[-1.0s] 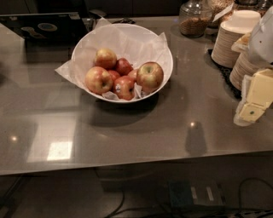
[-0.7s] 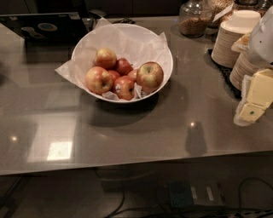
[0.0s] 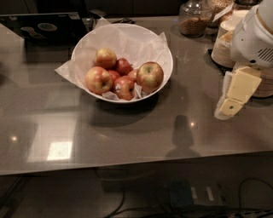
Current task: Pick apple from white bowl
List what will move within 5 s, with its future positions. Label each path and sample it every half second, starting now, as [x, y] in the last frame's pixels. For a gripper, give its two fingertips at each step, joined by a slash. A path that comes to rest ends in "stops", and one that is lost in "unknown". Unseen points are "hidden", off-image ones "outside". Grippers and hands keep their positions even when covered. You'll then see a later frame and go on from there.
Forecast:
robot gripper: [220, 117]/[216, 46] [206, 113]/[203, 45] [192, 110]/[189, 44] [178, 107]/[177, 45] [165, 105]/[165, 46] [162, 104]/[162, 46] [160, 101]/[160, 48] [158, 99]/[158, 48] [155, 96]/[156, 47] [153, 92]/[153, 50] [151, 93]/[152, 51]

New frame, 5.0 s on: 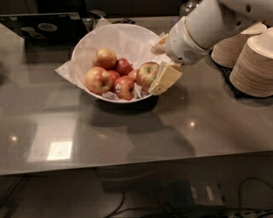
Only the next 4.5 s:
large red-green apple: [150, 76] [150, 76] [150, 76] [150, 76] [150, 76] [150, 76] [149, 76] [149, 75] [148, 74] [146, 61]
robot gripper: [151, 93]/[152, 51] [151, 92]/[151, 54] [150, 92]/[151, 56] [149, 92]/[149, 59] [147, 92]/[147, 61] [145, 93]/[144, 63] [144, 92]/[143, 63] [143, 91]/[143, 63] [143, 89]/[142, 62] [143, 76]/[139, 49]

